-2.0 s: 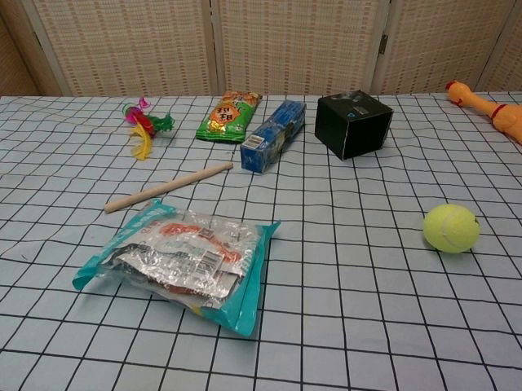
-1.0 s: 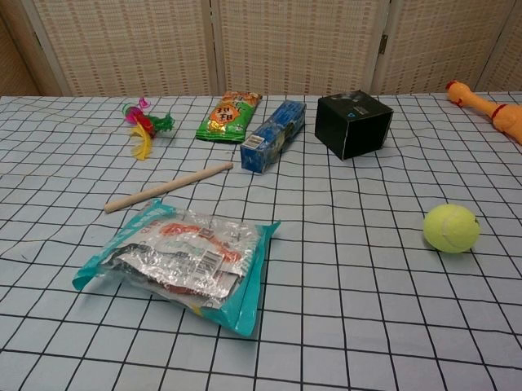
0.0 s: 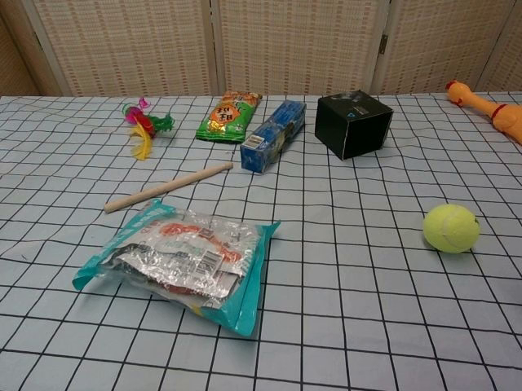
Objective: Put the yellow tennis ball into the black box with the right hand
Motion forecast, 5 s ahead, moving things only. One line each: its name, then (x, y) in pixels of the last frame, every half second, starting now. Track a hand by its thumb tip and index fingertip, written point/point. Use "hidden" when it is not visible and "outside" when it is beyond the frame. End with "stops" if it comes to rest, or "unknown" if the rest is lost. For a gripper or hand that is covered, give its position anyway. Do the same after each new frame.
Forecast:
yellow tennis ball: (451, 228) (451, 228) (450, 227) (447, 221) (446, 210) (444, 204) (432, 196) (423, 191) (410, 183) (404, 177) (391, 170)
silver and black robot hand: outside (516, 288)/(510, 278) (491, 278)/(473, 267) (472, 274)/(456, 265) (479, 257)/(463, 249) (493, 242)/(478, 236) (479, 240)/(466, 235) (461, 231)/(449, 226) (449, 220)/(438, 216) (439, 211)/(429, 207) (429, 195)/(420, 191)

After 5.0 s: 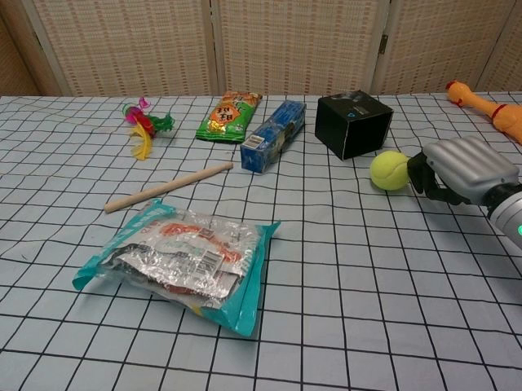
yellow tennis ball: (391, 170) (388, 168) (386, 163) (388, 155) (385, 153) (381, 150) (370, 144) (359, 138) (351, 135) stops
silver and black robot hand: (429, 195)/(420, 191) (415, 201)/(405, 198) (407, 197)/(398, 195) (403, 188)/(395, 186) (411, 181)/(405, 180) (408, 178)/(400, 177) (402, 173)/(388, 164) (388, 184)/(369, 141) (383, 190)/(360, 132) stops

